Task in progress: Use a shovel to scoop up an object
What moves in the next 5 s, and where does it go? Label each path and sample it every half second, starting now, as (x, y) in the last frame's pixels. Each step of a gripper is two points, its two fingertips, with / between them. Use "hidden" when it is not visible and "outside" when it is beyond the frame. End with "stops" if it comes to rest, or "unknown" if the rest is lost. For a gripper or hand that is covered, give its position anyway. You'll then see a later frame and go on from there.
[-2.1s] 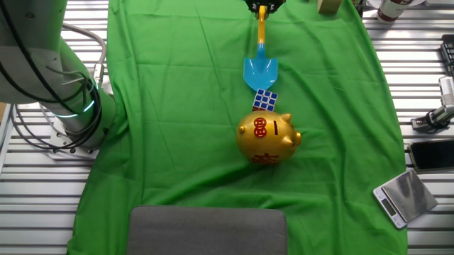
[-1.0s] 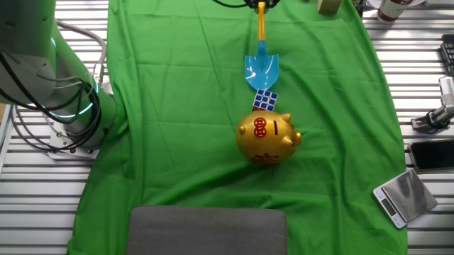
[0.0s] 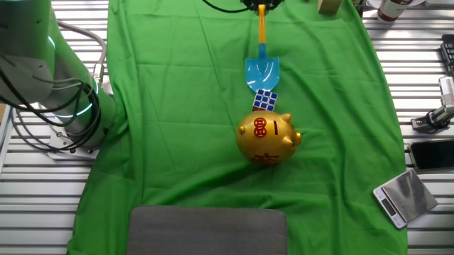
blue and yellow toy shovel: (262, 43) (261, 45) (261, 47) (261, 48) (261, 49) (262, 51) (261, 53) stops
gripper: (259, 14)/(264, 14) (258, 17)/(263, 17) (257, 19)/(262, 19) (257, 20)/(262, 19) (257, 20)/(262, 20) (257, 24)/(262, 23) (256, 26)/(261, 25) (256, 27)/(261, 26) stops

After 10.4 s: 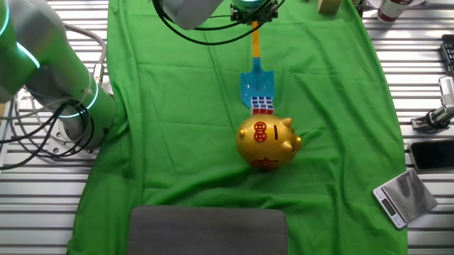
blue and yellow toy shovel: (256, 53) (256, 54) (257, 56) (257, 57) (256, 59) (257, 61) stops
gripper: (251, 23)/(257, 23) (250, 25)/(255, 24) (251, 27)/(256, 27) (251, 30)/(256, 29) (251, 33)/(256, 33) (252, 36)/(257, 36) (251, 37)/(256, 37) (251, 39)/(256, 38) (251, 41)/(256, 40) (250, 43)/(255, 42) (250, 45)/(255, 45)

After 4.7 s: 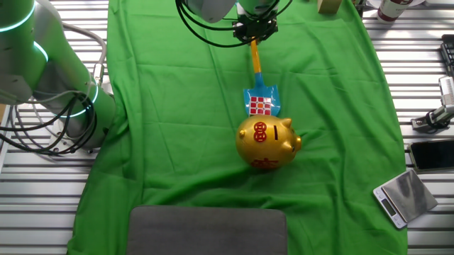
blue and yellow toy shovel: (257, 63) (257, 63) (255, 63) (255, 62) (255, 61) (255, 59) (259, 55) (266, 52) (277, 49) (288, 46) (295, 44)
Rubik's cube: (260, 108) (261, 108) (261, 108) (260, 106) (259, 105) (259, 102) (264, 97) (272, 93) (286, 87) (300, 82) (309, 79)
gripper: (250, 43)/(255, 43) (250, 46)/(254, 45) (249, 49)/(254, 48) (249, 48)/(254, 48) (249, 48)/(253, 48) (249, 45)/(254, 45) (253, 39)/(258, 40) (262, 35)/(266, 35) (275, 30)/(279, 30) (285, 24)/(290, 24) (285, 28)/(289, 28)

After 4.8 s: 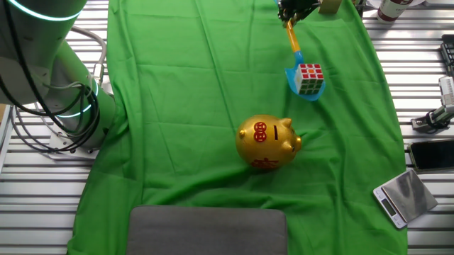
Rubik's cube: (309, 79) (310, 79) (312, 79) (315, 78) (320, 77) (324, 76) stops
gripper: (285, 28)/(289, 27) (285, 28)/(289, 28) (285, 28)/(289, 28) (285, 28)/(289, 28) (285, 28)/(289, 27) (284, 31)/(288, 30) (284, 33)/(288, 32) (283, 35)/(287, 33) stops

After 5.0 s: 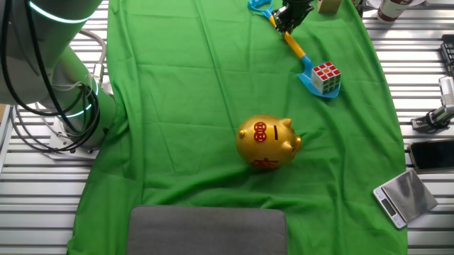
gripper: (283, 37)/(287, 35) (282, 37)/(287, 35) (277, 36)/(294, 29) (275, 38)/(298, 29) (274, 47)/(292, 42) (274, 51)/(278, 49) (277, 50)/(277, 50) (277, 50)/(277, 50) (289, 61)/(289, 61) (310, 85)/(310, 85) (310, 87)/(310, 87)

